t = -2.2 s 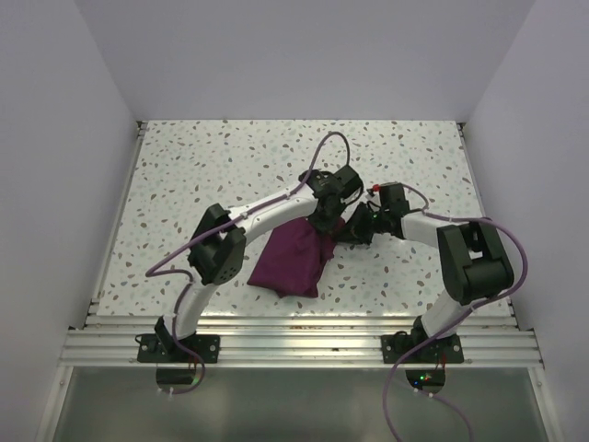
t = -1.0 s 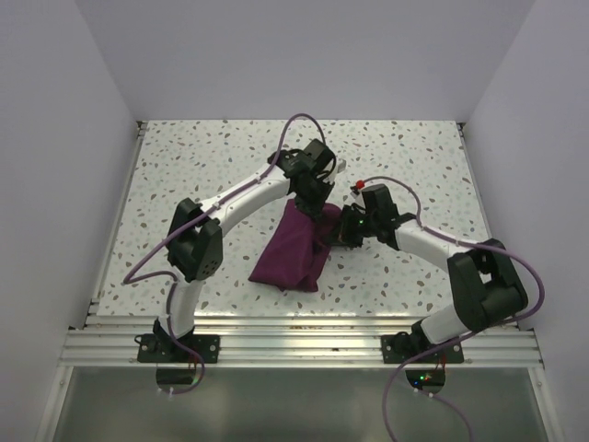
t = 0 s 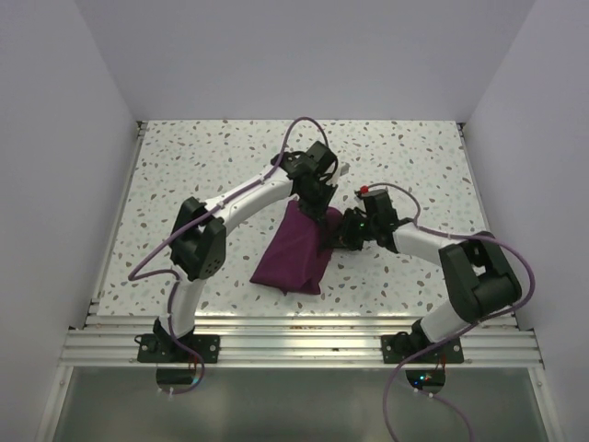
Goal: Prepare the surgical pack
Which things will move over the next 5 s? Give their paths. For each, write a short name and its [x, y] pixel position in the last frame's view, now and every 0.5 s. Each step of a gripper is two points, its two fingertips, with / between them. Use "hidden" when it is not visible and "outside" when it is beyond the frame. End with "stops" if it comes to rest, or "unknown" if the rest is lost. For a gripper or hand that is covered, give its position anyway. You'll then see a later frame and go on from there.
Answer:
folded purple cloth pack: [299, 249] [300, 252] [303, 257] [302, 258] [302, 258] [301, 258] [304, 243] [305, 229] stops
robot's left gripper: [323, 223]/[323, 223] [325, 234]/[335, 239] [328, 259]/[331, 261] [326, 266]/[331, 269] [322, 274]/[325, 276] [315, 295]/[316, 296] [305, 287]/[306, 287] [286, 265]/[289, 266] [275, 230]/[283, 232] [250, 232]/[268, 229] [255, 237]/[273, 233]
robot's right gripper: [324, 244]/[325, 245] [342, 234]/[345, 236] [349, 221]/[349, 221] [340, 229]/[340, 229] [345, 248]/[345, 248] [345, 249]/[345, 249] [345, 249]/[345, 249] [352, 249]/[352, 249] [340, 224]/[340, 224] stops

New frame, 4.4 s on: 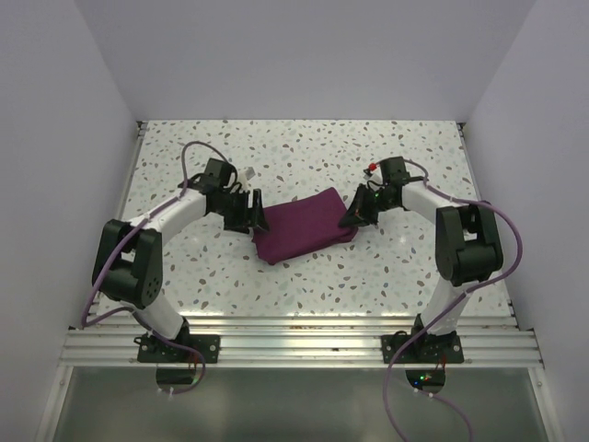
robot's left gripper: [250, 231]/[268, 229] [255, 237]/[272, 232] [263, 237]/[274, 233] [271, 232]/[271, 232] [252, 235]/[264, 232] [267, 221]/[269, 221] [280, 238]/[280, 238] [280, 244]/[280, 244] [274, 244]/[280, 244] [263, 247]/[273, 247] [259, 256]/[269, 255]
robot's right gripper: [340, 224]/[340, 225] [339, 226]/[339, 226] [338, 226]/[339, 226] [338, 227]/[339, 227] [339, 228]/[340, 228] [344, 232]/[344, 232] [347, 240]/[348, 240] [357, 239]/[357, 239] [352, 231]/[361, 236] [351, 232]/[359, 237] [348, 235]/[356, 240]

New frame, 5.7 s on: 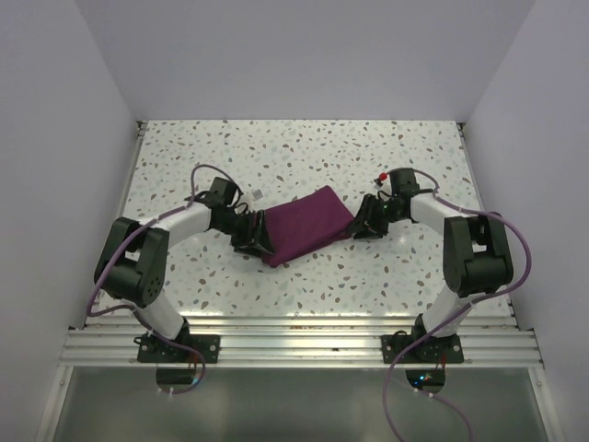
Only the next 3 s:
folded purple cloth pack: [306, 227] [306, 226] [306, 225] [305, 223] [300, 222] [291, 218] [284, 207]
robot's left gripper: [262, 254]/[274, 251] [268, 256]/[271, 255] [272, 252]/[272, 252] [264, 250]/[271, 248] [255, 234]/[261, 233] [246, 235]/[254, 234] [239, 238]/[253, 236]
robot's right gripper: [347, 232]/[354, 236] [346, 228]/[350, 231] [353, 233]/[353, 233] [352, 235]/[366, 240] [329, 245]/[329, 245] [312, 253]/[312, 253] [297, 235]/[312, 242]

